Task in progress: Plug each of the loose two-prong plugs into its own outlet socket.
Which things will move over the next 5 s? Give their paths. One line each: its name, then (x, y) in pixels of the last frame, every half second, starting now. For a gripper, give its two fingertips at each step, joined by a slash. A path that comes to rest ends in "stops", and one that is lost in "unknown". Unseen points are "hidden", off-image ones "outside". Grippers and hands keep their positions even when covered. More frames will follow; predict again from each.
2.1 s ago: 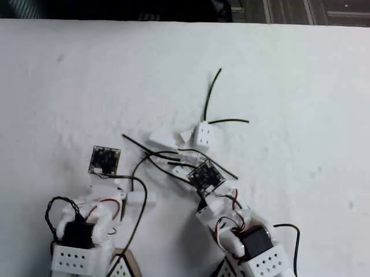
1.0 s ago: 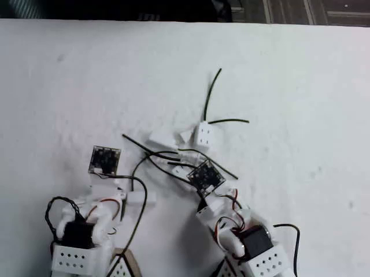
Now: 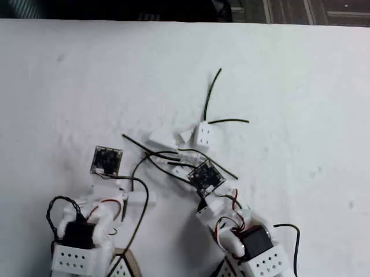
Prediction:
left gripper: (112, 188)/(119, 189) (108, 178)/(115, 181) (105, 169)/(111, 173) (112, 171)/(118, 176) (126, 180)/(130, 186) (136, 187)/(140, 194) (135, 184)/(139, 191) (133, 182)/(138, 188) (122, 180)/(127, 187) (130, 200)/(133, 211) (134, 204)/(137, 217)
right gripper: (198, 193)/(205, 189) (208, 191)/(214, 188) (217, 190)/(224, 187) (225, 188)/(232, 185) (232, 185)/(239, 183) (237, 183)/(244, 181) stops

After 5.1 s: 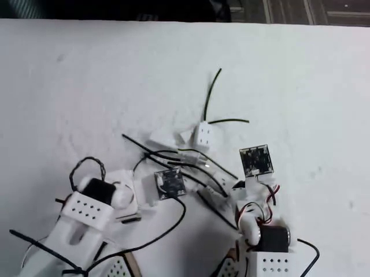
white outlet socket with black cord: (141, 201) (142, 201) (143, 197) (122, 182) (112, 166) (116, 159) (118, 160) (120, 162) (121, 163) stops
left gripper: (135, 203)/(137, 216) (135, 194)/(138, 212) (135, 193)/(141, 208) (114, 179)/(122, 192) (104, 164)/(112, 176) (107, 158)/(115, 170) (109, 158)/(118, 171) (109, 158)/(119, 173) (88, 166)/(99, 176) (73, 179)/(83, 183) (71, 189)/(79, 189)
right gripper: (236, 183)/(243, 181) (236, 183)/(243, 181) (236, 183)/(243, 181) (236, 183)/(243, 181) (236, 183)/(243, 181) (236, 184)/(243, 181) (236, 184)/(243, 181) (236, 184)/(243, 181) (236, 186)/(243, 182) (227, 176)/(234, 170) (208, 159)/(216, 151)

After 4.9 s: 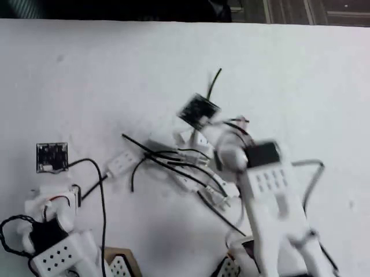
white two-prong plug with black cord: (190, 156) (190, 156) (190, 156) (190, 156) (188, 146) (194, 128) (189, 137) (162, 165) (146, 173) (152, 159) (146, 155)
left gripper: (71, 189)/(79, 189) (71, 189)/(79, 189) (71, 189)/(79, 189) (72, 190)/(80, 190) (71, 188)/(79, 188) (71, 173)/(79, 172) (83, 148)/(96, 145) (100, 142)/(121, 141) (112, 152)/(131, 158) (76, 146)/(95, 144) (68, 156)/(76, 154)
right gripper: (215, 160)/(223, 154) (180, 152)/(192, 142) (178, 153)/(189, 141) (181, 158)/(190, 147) (183, 149)/(189, 141) (188, 131)/(195, 124) (182, 143)/(190, 136) (157, 172)/(166, 165) (142, 179)/(150, 172) (144, 158)/(154, 153) (138, 152)/(152, 146)

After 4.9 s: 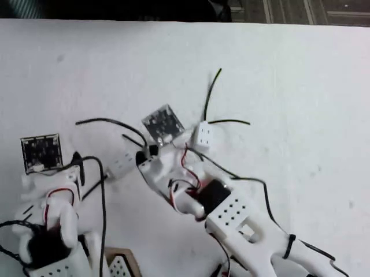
white outlet socket with black cord: (122, 164) (122, 164) (122, 164) (122, 164) (122, 166) (123, 169) (123, 171) (123, 171) hidden hidden hidden
white two-prong plug with black cord: (148, 155) (139, 152) (129, 147) (130, 148) (130, 150) (130, 152) (132, 157) (138, 164) (121, 155) (108, 147) hidden
left gripper: (69, 155)/(77, 152) (62, 163)/(69, 161) (56, 166)/(64, 164) (56, 166)/(64, 164) (56, 166)/(64, 164) (56, 166)/(64, 164) (56, 166)/(64, 164) (56, 166)/(64, 164) (73, 168)/(84, 173) (88, 168)/(102, 179) (95, 159)/(110, 173)
right gripper: (140, 152)/(154, 147) (129, 151)/(143, 145) (121, 149)/(134, 144) (122, 150)/(134, 145) (123, 153)/(134, 147) (124, 157)/(134, 149) (126, 163)/(135, 154) (131, 170)/(140, 160) (163, 170)/(175, 162) (191, 171)/(206, 164) (203, 169)/(219, 164)

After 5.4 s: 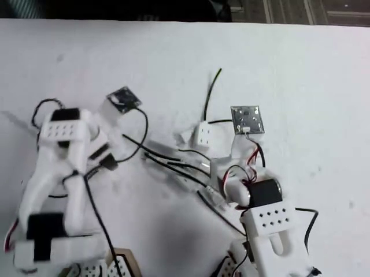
white outlet socket with black cord: (109, 156) hidden hidden hidden hidden hidden (156, 99) stops
white outlet socket with black cord: (203, 136) (203, 136) (203, 136) (203, 136) (203, 136) (203, 136) (203, 136) (199, 131) (201, 121) (174, 132) (139, 150)
left gripper: (101, 152)/(116, 168) (110, 128)/(123, 143) (119, 103)/(131, 117) (135, 91)/(147, 105) (149, 91)/(164, 106) (165, 105)/(183, 122) (189, 128)/(213, 144) (192, 128)/(208, 144) (194, 119)/(205, 134) (163, 133)/(173, 148) (125, 153)/(134, 167)
right gripper: (212, 168)/(230, 164) (219, 166)/(236, 164) (226, 164)/(243, 163) (231, 162)/(248, 163) (233, 162)/(250, 163) (240, 160)/(256, 162) (252, 159)/(268, 162) (253, 159)/(269, 163) (253, 159)/(269, 163) (246, 160)/(262, 162) (238, 160)/(254, 162)

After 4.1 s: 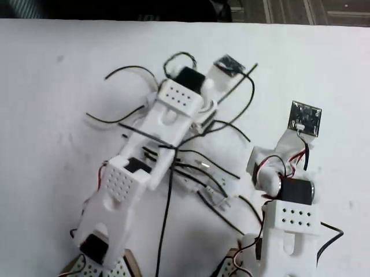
white outlet socket with black cord: (202, 118) (167, 136) (132, 154) (127, 169) (125, 173) stops
white two-prong plug with black cord: (186, 135) (186, 135) (186, 135) (186, 135) (186, 135) (186, 135) (186, 135) (186, 135) (189, 138) (193, 141) (188, 159)
left gripper: (194, 117)/(205, 132) (156, 137)/(165, 151) (117, 157)/(126, 171) (113, 172)/(131, 189) (92, 178)/(116, 187) (73, 182)/(98, 183) (71, 185)/(96, 184) (72, 185)/(97, 184) (73, 183)/(98, 182) (75, 181)/(100, 180) (81, 158)/(98, 156)
right gripper: (253, 159)/(269, 163) (244, 160)/(261, 162) (236, 160)/(253, 162) (235, 160)/(252, 162) (218, 152)/(236, 150) (191, 135)/(210, 130) (182, 129)/(201, 124) (182, 133)/(195, 129) (184, 138)/(196, 133) (186, 141)/(197, 137) (180, 165)/(193, 159)

